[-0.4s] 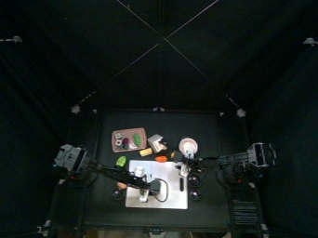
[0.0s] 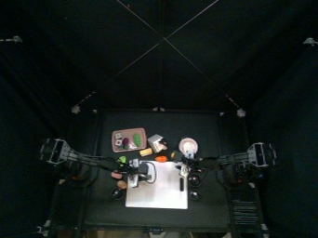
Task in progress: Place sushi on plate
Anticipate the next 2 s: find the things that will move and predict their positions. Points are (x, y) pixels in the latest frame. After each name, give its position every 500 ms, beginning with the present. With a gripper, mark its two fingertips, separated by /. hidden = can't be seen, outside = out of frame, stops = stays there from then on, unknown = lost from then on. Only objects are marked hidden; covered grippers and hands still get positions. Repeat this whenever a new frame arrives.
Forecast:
left gripper: (150, 179)/(150, 176) (131, 149)/(133, 144) (128, 149)/(131, 144) (125, 148)/(130, 143) (123, 148)/(128, 143)

